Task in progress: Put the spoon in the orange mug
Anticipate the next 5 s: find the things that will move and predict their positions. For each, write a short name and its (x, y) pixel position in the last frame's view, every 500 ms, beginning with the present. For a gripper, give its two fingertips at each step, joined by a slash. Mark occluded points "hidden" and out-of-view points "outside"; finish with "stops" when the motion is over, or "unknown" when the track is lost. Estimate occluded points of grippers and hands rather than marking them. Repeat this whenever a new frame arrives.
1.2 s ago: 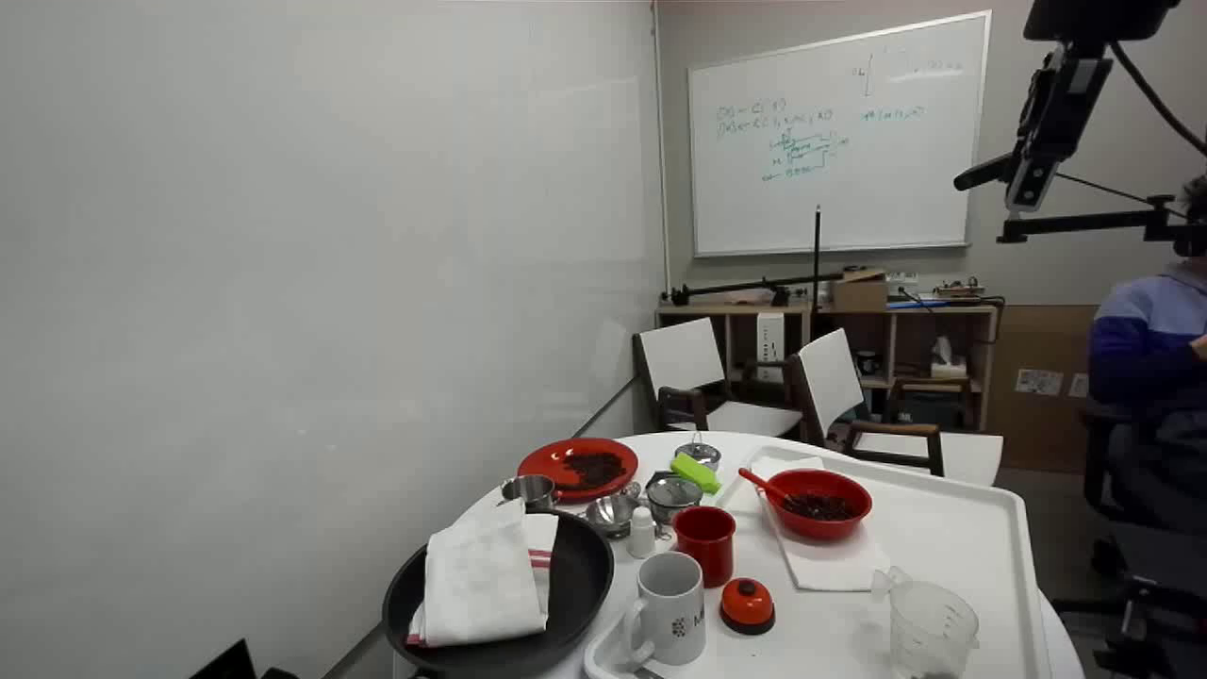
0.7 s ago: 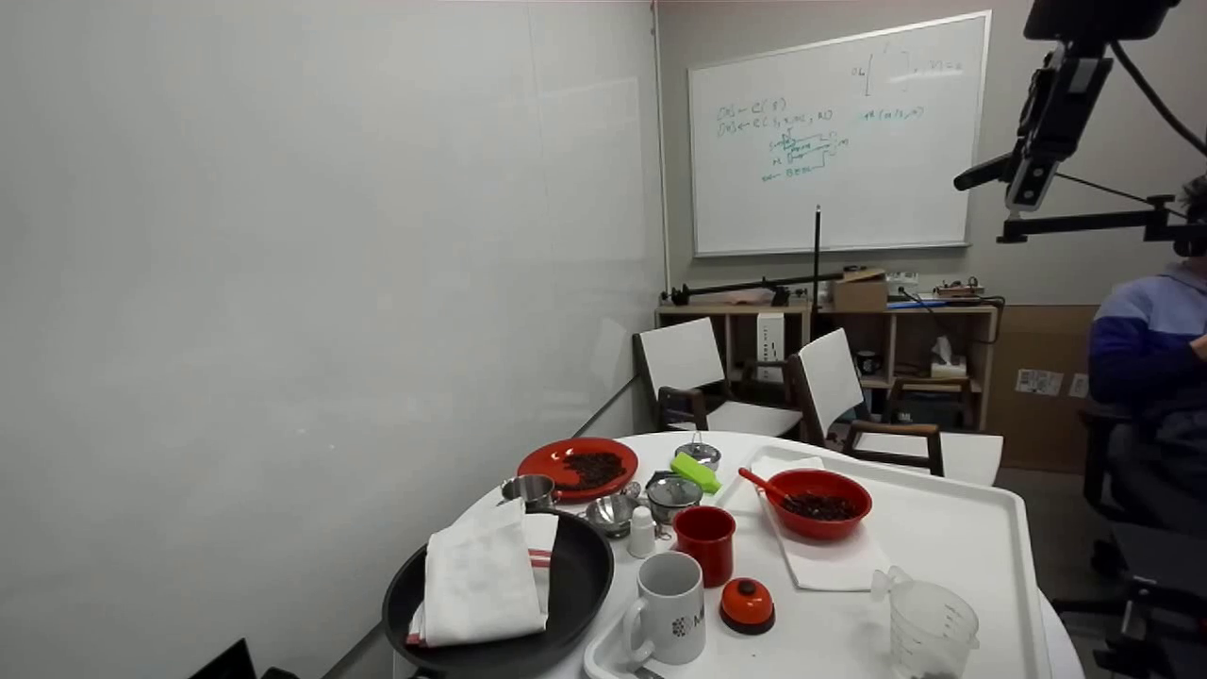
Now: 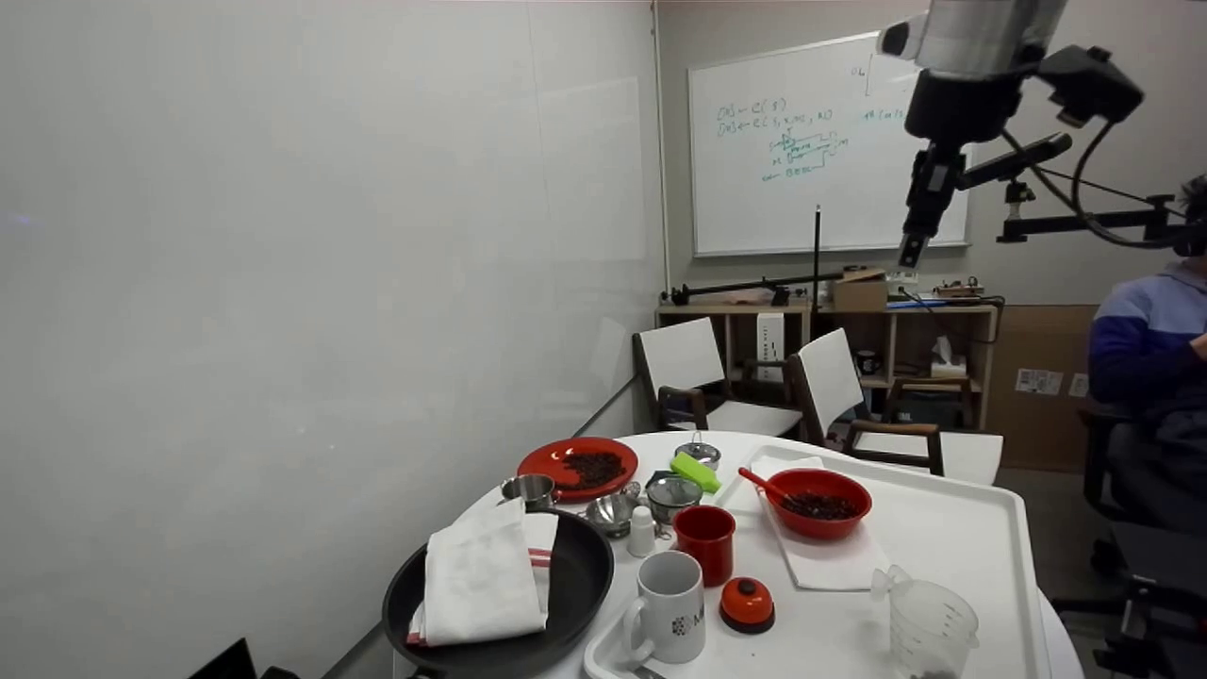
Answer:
red-handled spoon: (781, 494) (781, 494) (781, 494) (781, 494) (781, 494) (781, 494) (782, 494) (787, 494) (793, 489) (795, 477) (791, 465)
gripper: (913, 235)/(904, 269) (816, 321)/(803, 355) (772, 381)/(757, 414) (752, 430)/(738, 462) (763, 459)/(748, 489) (756, 459)/(741, 489) (751, 469)/(739, 498) (757, 487)/(752, 499) (764, 486)/(762, 490) (766, 472)/(764, 476) (763, 455)/(761, 459)

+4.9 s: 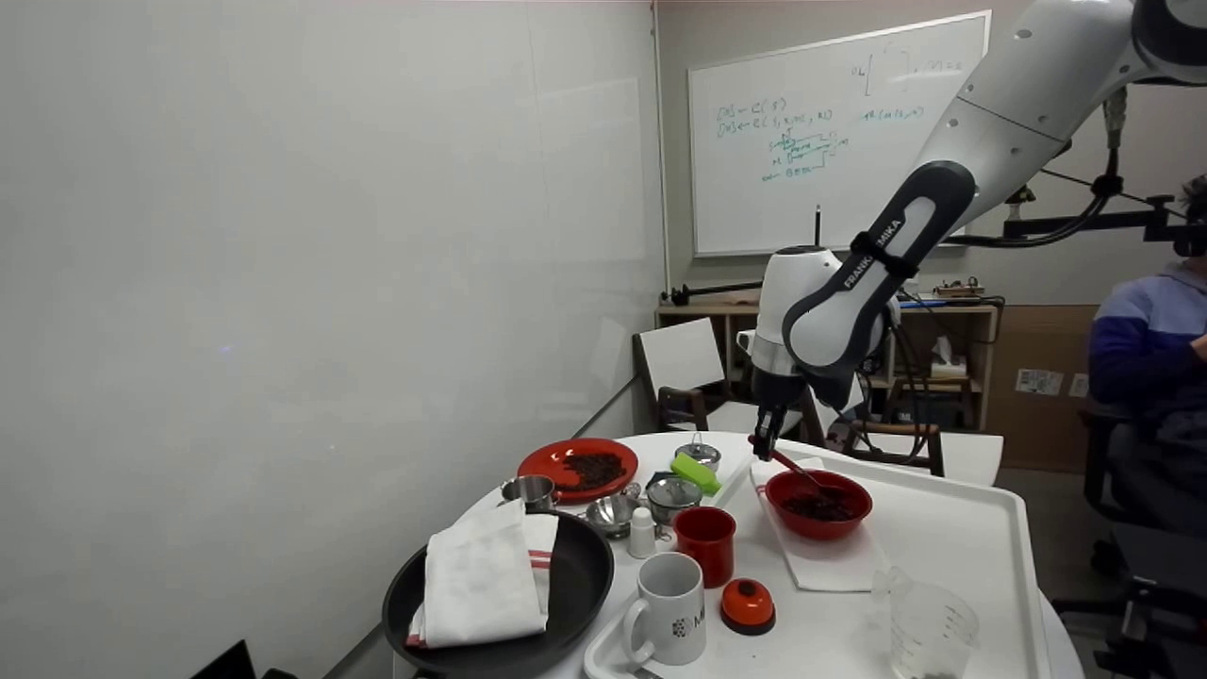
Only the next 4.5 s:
red-handled spoon: (796, 468) (776, 458) (754, 449) (723, 451) (693, 455) (686, 463) (688, 473) (687, 490) (691, 516) (698, 526)
gripper: (764, 459)/(762, 463) (755, 446)/(753, 450) (721, 439)/(719, 443) (684, 440)/(683, 445) (647, 446)/(647, 451) (654, 453)/(655, 457) (657, 464)/(659, 466) (658, 482)/(661, 484) (664, 512)/(669, 515) (673, 519)/(677, 522)

